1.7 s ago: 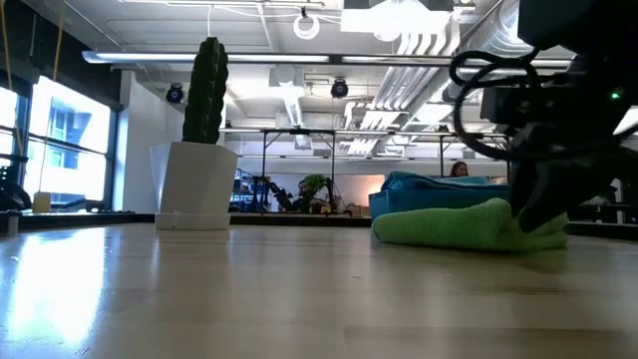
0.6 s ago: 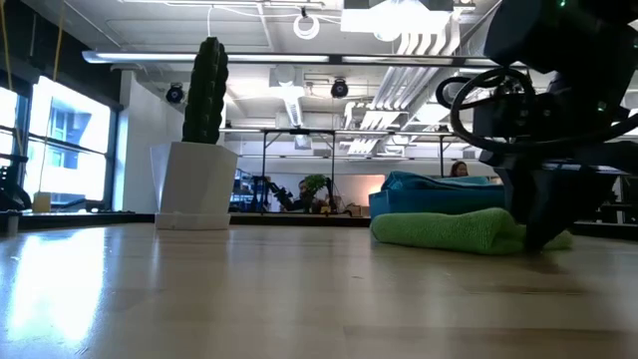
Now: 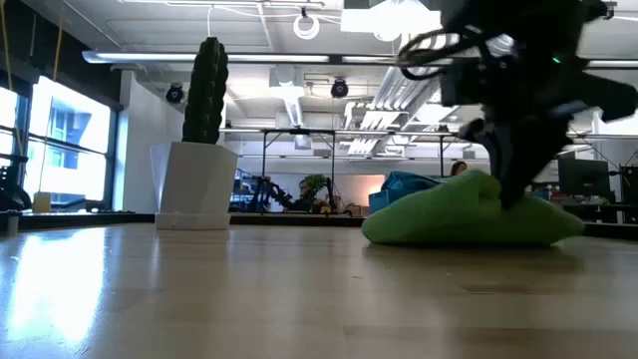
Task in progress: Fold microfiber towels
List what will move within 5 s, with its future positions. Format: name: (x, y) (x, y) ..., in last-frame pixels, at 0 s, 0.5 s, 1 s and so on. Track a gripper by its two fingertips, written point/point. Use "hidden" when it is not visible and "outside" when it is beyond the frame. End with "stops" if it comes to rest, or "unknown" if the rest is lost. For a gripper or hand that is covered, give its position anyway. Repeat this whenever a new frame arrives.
green microfiber towel: (471, 213) (441, 169) (426, 127) (443, 139) (455, 160) (461, 169) (464, 171) (460, 177) (460, 177) stops
robot's right gripper: (502, 213)/(502, 213) (448, 129)/(448, 129) (431, 96)/(431, 96) (444, 112)/(444, 112) (456, 161)/(456, 161) (455, 155)/(454, 156) (429, 144)/(432, 144) (411, 180)/(414, 181) (448, 140)/(451, 143) (516, 187)/(516, 186) (490, 144)/(492, 145)

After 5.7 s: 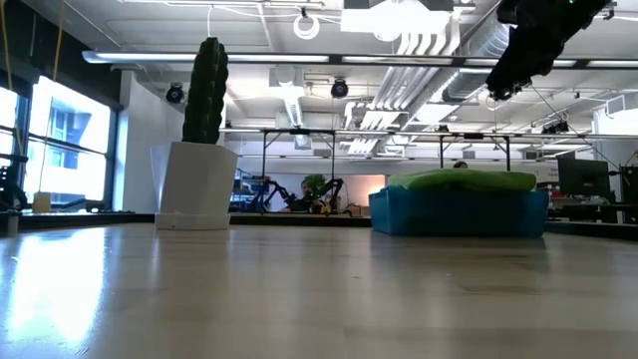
robot's left gripper: outside outside outside outside outside outside outside outside outside (214, 27)/(215, 18) (199, 88)/(201, 81)
robot's right gripper: (486, 85)/(489, 90) (477, 100)/(480, 110) (476, 106)/(478, 114) (473, 98)/(474, 107) (473, 86)/(473, 95) (465, 92)/(466, 100) (470, 126)/(471, 134) (478, 153)/(479, 159) stops

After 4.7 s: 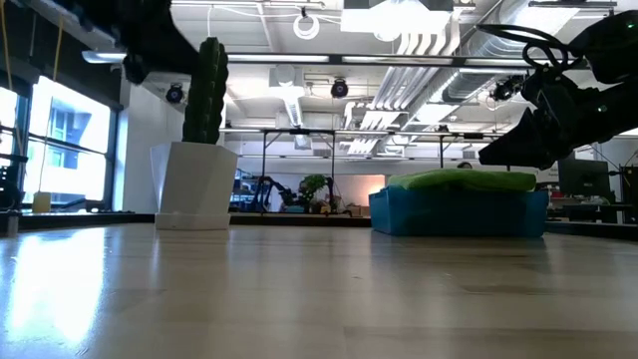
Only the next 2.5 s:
robot's left gripper: (205, 62)/(207, 55) (196, 94)/(198, 87) (187, 114)/(189, 106) (178, 98)/(178, 86) (167, 87)/(165, 74) (168, 87)/(165, 74)

